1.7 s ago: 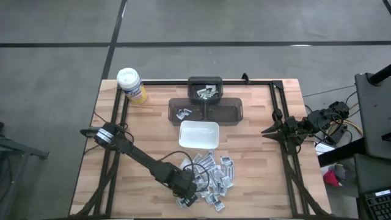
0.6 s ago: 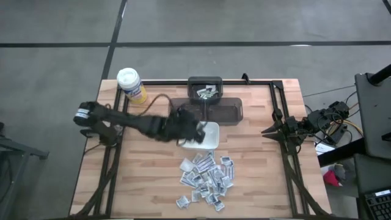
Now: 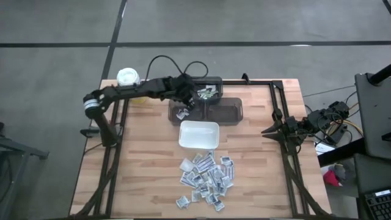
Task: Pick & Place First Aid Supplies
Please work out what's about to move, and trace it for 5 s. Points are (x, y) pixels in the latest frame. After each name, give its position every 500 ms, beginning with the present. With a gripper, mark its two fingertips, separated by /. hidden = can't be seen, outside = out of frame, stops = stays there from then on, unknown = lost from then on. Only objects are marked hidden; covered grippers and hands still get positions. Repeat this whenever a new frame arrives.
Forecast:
robot's left gripper: (191, 96)/(191, 96) (192, 109)/(192, 109) (192, 110)/(192, 110) (194, 103)/(196, 107) (195, 117)/(198, 121) (192, 159)/(196, 163) (191, 182)/(196, 186) (187, 191)/(191, 194) (183, 194)/(188, 197) (181, 194)/(186, 198) (181, 194)/(183, 196)

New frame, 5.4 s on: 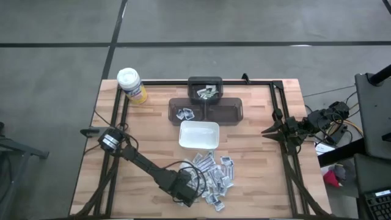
robot's left gripper: (182, 193)/(182, 193) (184, 190)/(184, 190) (200, 172)/(200, 172) (200, 132)/(200, 132) (195, 102)/(195, 102) (189, 100)/(189, 100) (187, 108)/(187, 108) (188, 109)/(188, 109) (190, 106)/(191, 109) (185, 103)/(187, 108) (185, 129)/(189, 134)

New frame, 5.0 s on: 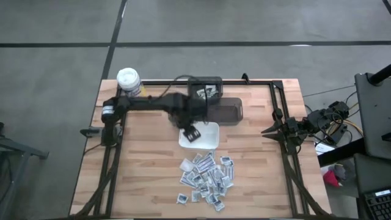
robot's left gripper: (185, 129)/(189, 134) (192, 164)/(197, 168) (194, 186)/(199, 191) (192, 188)/(193, 196) (188, 193)/(188, 200) (186, 193)/(186, 200) (185, 195)/(186, 198) (183, 197)/(183, 197) (195, 185)/(195, 185) (204, 132)/(204, 132) (198, 99)/(198, 99)

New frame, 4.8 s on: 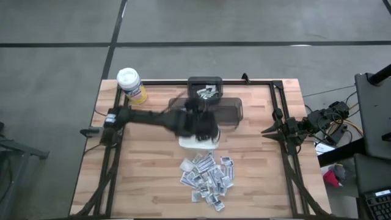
robot's left gripper: (203, 110)/(203, 110) (191, 100)/(191, 100) (185, 110)/(185, 110) (185, 112)/(185, 112) (186, 109)/(186, 111) (177, 106)/(178, 110) (181, 112)/(183, 116) (186, 142)/(189, 147) (205, 184)/(208, 188) (203, 200)/(207, 201) (202, 197)/(206, 198)

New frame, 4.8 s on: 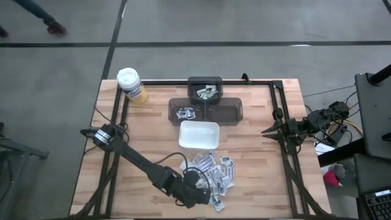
robot's left gripper: (203, 198)/(207, 199) (202, 199)/(206, 199) (197, 198)/(201, 199) (194, 196)/(198, 196) (193, 194)/(197, 195) (189, 196)/(193, 197) (177, 192)/(181, 193) (185, 194)/(189, 195) (187, 195)/(190, 196) (187, 197)/(190, 197) (180, 194)/(184, 194)

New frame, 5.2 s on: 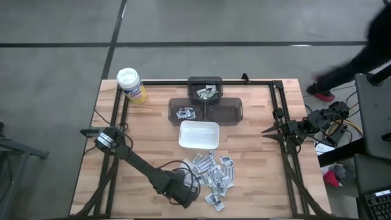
robot's left gripper: (182, 195)/(186, 196) (184, 194)/(188, 195) (180, 192)/(183, 193) (178, 192)/(182, 193) (177, 191)/(181, 192) (178, 192)/(178, 192) (181, 189)/(181, 189) (202, 153)/(202, 153) (196, 109)/(196, 109) (189, 101)/(189, 101) (186, 112)/(186, 112)

